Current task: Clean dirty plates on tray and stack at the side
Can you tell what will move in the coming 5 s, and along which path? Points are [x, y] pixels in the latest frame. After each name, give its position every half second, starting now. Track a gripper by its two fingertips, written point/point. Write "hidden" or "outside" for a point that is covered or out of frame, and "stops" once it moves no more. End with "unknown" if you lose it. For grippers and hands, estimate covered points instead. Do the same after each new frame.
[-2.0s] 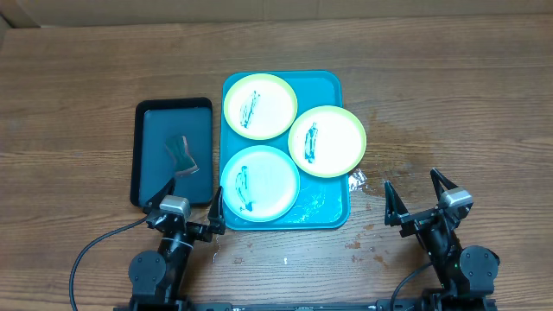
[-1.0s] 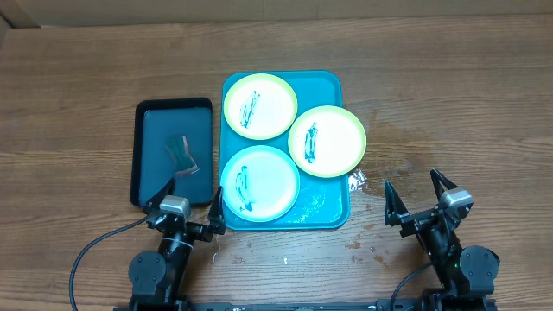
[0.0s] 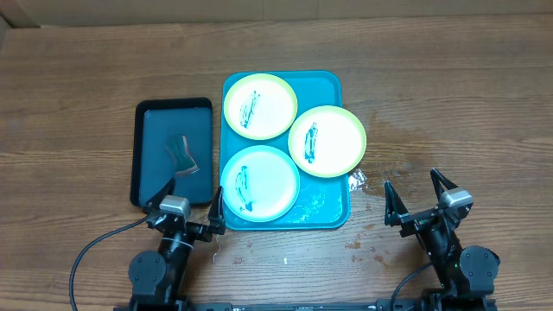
light blue plate: [260, 183] [260, 183] [260, 183] [260, 183] [260, 183] [260, 183] [260, 183] [260, 183] [260, 183] [259, 184] [257, 150]
yellow plate: [327, 142] [327, 142] [327, 142] [327, 142] [327, 142] [327, 142] [327, 142] [327, 142] [327, 142] [327, 142] [342, 135]
sponge: [181, 155] [181, 155] [181, 155] [181, 155] [181, 155] [181, 156] [181, 156] [180, 166] [175, 159] [170, 144] [203, 133]
robot's left gripper: [175, 180]/[219, 187] [176, 180]/[220, 187] [183, 175]/[224, 186] [165, 146]/[212, 144] [177, 158]/[222, 151] [140, 165]/[178, 148] [166, 168]/[184, 160] [177, 169]/[177, 169] [171, 162]/[171, 162] [168, 169]/[168, 169] [206, 131]/[206, 131]
robot's right gripper: [387, 183]/[430, 171] [387, 183]/[430, 171] [385, 184]/[429, 165] [400, 157]/[445, 147] [346, 138]/[379, 136] [290, 180]/[328, 180] [289, 182]/[320, 181] [293, 179]/[314, 179] [297, 173]/[319, 177] [287, 180]/[301, 181] [289, 184]/[293, 185]

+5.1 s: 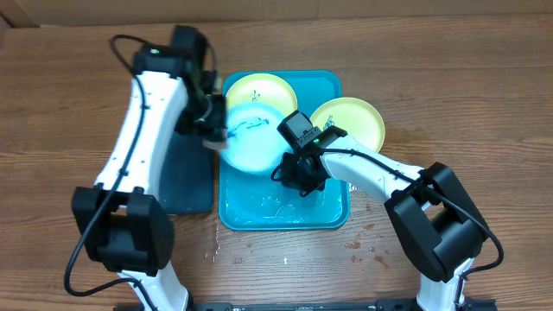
light blue plate: [257, 138] [261, 127] [259, 128] [259, 150] [266, 177] [267, 188] [266, 187] [273, 184] stops
sponge: [214, 131] [216, 130] [212, 126] [210, 126] [210, 127] [210, 128] [210, 129] [212, 129] [229, 135] [264, 163] [274, 171]
robot's left gripper: [215, 132]/[216, 132] [214, 131]/[215, 131] [210, 126]/[211, 126] [210, 126]/[210, 126] [209, 128]/[210, 128] [210, 129]/[210, 129] [210, 129]/[210, 129] [211, 128]/[211, 128] [230, 138]/[230, 138] [270, 168]/[270, 168] [261, 178]/[261, 178]
robot's right gripper: [288, 185]/[295, 186] [281, 172]/[294, 174] [267, 138]/[293, 153] [292, 171]/[293, 171] [304, 183]/[310, 182] [306, 185]/[318, 187] [300, 201]/[301, 201] [307, 171]/[321, 166] [309, 192]/[312, 193] [309, 194]/[309, 194] [307, 195]/[308, 195]

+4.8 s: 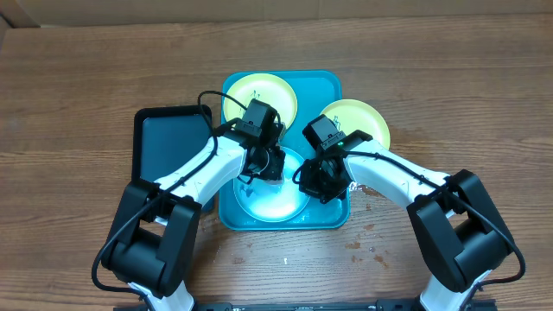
sponge: [273, 170] [274, 172] [276, 174] [262, 170] [262, 167] [271, 182] [265, 187] [254, 178] [247, 173] [245, 175] [256, 158]
robot's left gripper: [271, 170]/[272, 170] [247, 190]/[247, 190] [285, 178]/[285, 178] [253, 169]/[254, 169] [254, 167]/[254, 167] [272, 193]/[272, 193] [246, 197]/[247, 197] [224, 192]/[225, 192] [275, 186]/[275, 186] [253, 196]/[253, 196] [240, 161]/[240, 161]

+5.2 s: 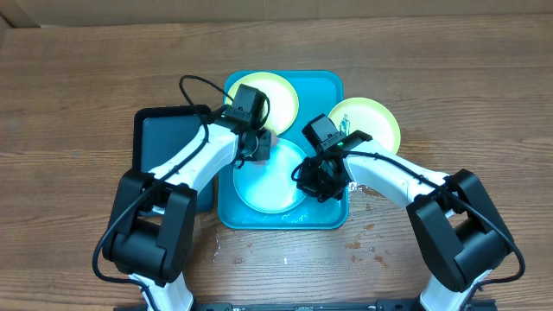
light blue plate: [271, 175] [270, 181] [268, 183] [260, 181] [221, 163] [182, 145] [160, 133] [162, 127] [164, 122] [165, 121] [175, 116]
sponge: [264, 147] [266, 154] [235, 162] [179, 153] [181, 160] [182, 167] stops
robot's left gripper: [256, 149]/[256, 149] [257, 159]/[257, 159] [223, 168]/[223, 168] [173, 164]/[174, 164] [156, 173]/[197, 161] [106, 131]/[162, 114] [100, 157]/[158, 140] [90, 161]/[149, 142] stops
robot's right gripper: [307, 194]/[307, 194] [308, 194]/[308, 194] [306, 195]/[306, 195] [305, 193]/[305, 193] [309, 188]/[309, 188] [257, 124]/[257, 124] [204, 114]/[204, 114] [204, 112]/[204, 112] [207, 107]/[207, 107] [207, 107]/[207, 107] [212, 110]/[212, 110]

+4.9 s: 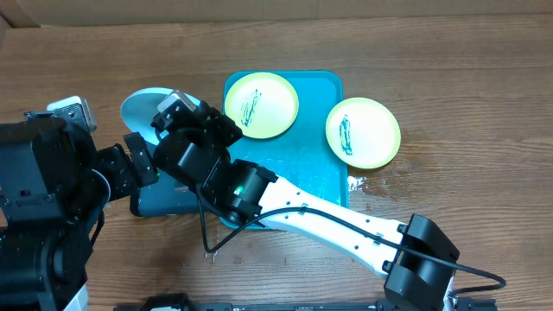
light blue plate: [163, 119] [219, 104] [311, 127] [403, 150] [439, 159] stops
yellow plate: [363, 133] [363, 133] [363, 133] [363, 133] [363, 133] [363, 133] [345, 140] [318, 151] [306, 162] stops
robot's left gripper: [85, 162]/[145, 142] [102, 152]/[159, 135] [109, 147]/[164, 130] [118, 142]/[170, 126] [141, 139]/[190, 127] [135, 143]/[191, 148] [136, 141]/[192, 147] [136, 140]/[191, 146] [136, 141]/[192, 147] [138, 141]/[193, 146] [140, 145]/[194, 149]
robot's right gripper: [207, 107]/[207, 107] [269, 99]/[269, 99] [454, 113]/[454, 113] [464, 187]/[468, 191] [409, 129]/[425, 137] [384, 119]/[405, 122] [393, 142]/[393, 142] [339, 153]/[339, 153] [341, 151]/[354, 154] [477, 145]/[489, 157] [452, 171]/[456, 174]

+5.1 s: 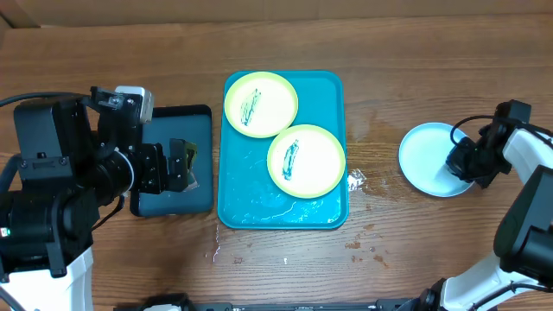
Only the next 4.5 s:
light blue plate: [438, 159] [431, 161] [415, 162] [398, 163] [389, 163] stops
yellow plate: [306, 162] [306, 162] [306, 162] [306, 162] [304, 162] [298, 168] [283, 183] stops
sponge: [183, 171] [183, 171] [183, 171] [183, 171] [183, 171] [183, 171] [183, 171] [183, 171] [181, 169] [170, 152]
robot's left gripper: [140, 145]/[194, 149] [140, 144]/[194, 148] [140, 145]/[194, 149] [141, 145]/[195, 149] [141, 144]/[195, 149] [141, 145]/[195, 149] [128, 165]/[180, 152] [161, 170]/[187, 160] [183, 176]/[184, 176] [167, 151]/[168, 151]
robot's right gripper: [449, 171]/[449, 172] [395, 168]/[395, 168] [358, 163]/[364, 164] [342, 159]/[353, 159] [337, 159]/[349, 158] [334, 168]/[334, 168] [321, 182]/[325, 181] [312, 165]/[323, 163] [309, 167]/[325, 167] [321, 168]/[337, 171]

